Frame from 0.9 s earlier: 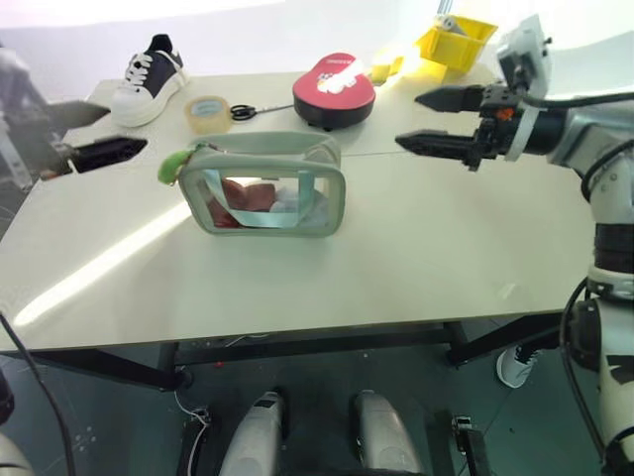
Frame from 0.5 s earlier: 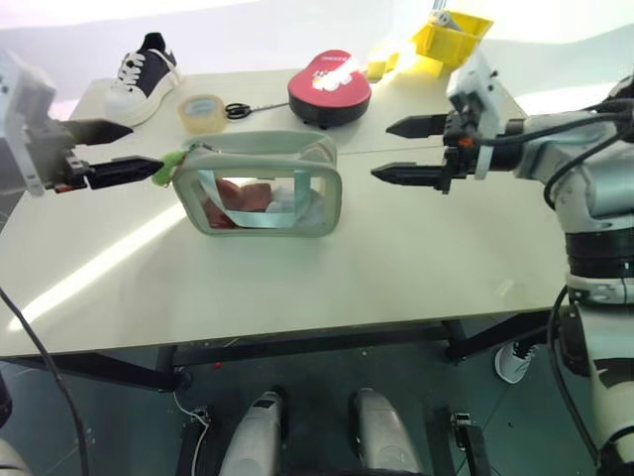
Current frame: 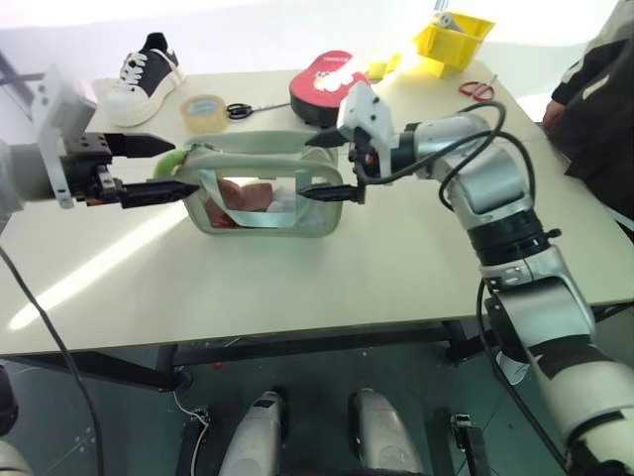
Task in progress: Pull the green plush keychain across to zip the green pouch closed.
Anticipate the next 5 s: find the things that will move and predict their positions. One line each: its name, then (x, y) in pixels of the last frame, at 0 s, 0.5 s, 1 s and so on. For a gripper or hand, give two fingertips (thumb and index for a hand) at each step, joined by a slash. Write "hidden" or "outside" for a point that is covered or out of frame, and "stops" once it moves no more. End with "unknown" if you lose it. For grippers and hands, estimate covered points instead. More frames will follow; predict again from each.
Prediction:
green pouch with clear window: (259, 184) (268, 187) (283, 191) (285, 191) (284, 190) (283, 190) (284, 189) (286, 189) (283, 191) stops
green plush keychain: (169, 165) (178, 169) (193, 174) (195, 171) (217, 162) (256, 153) (266, 150) (269, 147) (265, 146) (264, 144) (322, 172)
left gripper: (176, 147)/(200, 187) (156, 150)/(184, 188) (154, 158)/(184, 192) (174, 162)/(201, 188) (204, 159)/(222, 179) (240, 140)/(259, 175) (218, 161)/(243, 197) (222, 181)/(230, 192) (221, 189)/(224, 194) stops
right gripper: (304, 143)/(298, 193) (318, 166)/(314, 184) (334, 171)/(330, 184) (336, 168)/(332, 181) (335, 167)/(331, 179) (333, 165)/(329, 178) (335, 162)/(331, 175) (336, 157)/(333, 182) (310, 148)/(308, 178) (275, 140)/(269, 156) (328, 169)/(323, 180)
human hand: (544, 125)/(548, 133) (560, 147)/(567, 157) (611, 172)/(618, 181) (599, 155)/(604, 164) (579, 147)/(583, 157) (579, 155)/(583, 166) (601, 178)/(606, 187) (579, 153)/(584, 163) (571, 146)/(577, 156) (585, 159)/(591, 170) (581, 155)/(586, 165)

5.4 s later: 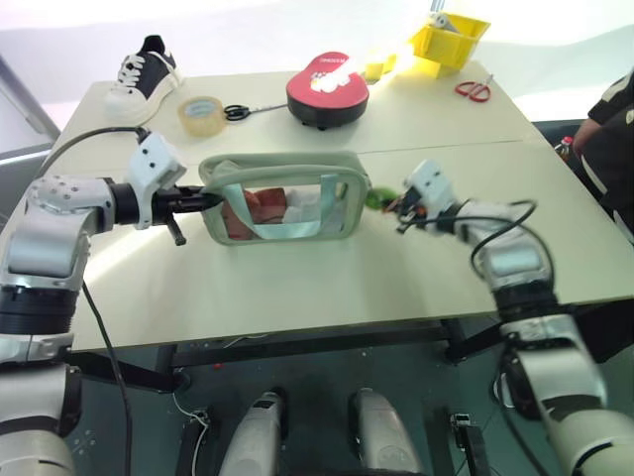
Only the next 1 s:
green plush keychain: (381, 199) (379, 200) (366, 209)
left gripper: (221, 195)/(224, 200) (224, 193)/(227, 198) (205, 165)/(224, 193)
right gripper: (388, 200)/(384, 208) (395, 185)/(377, 211) (396, 150)/(383, 195)
human hand: (574, 148)/(580, 158) (584, 156)/(590, 167) outside

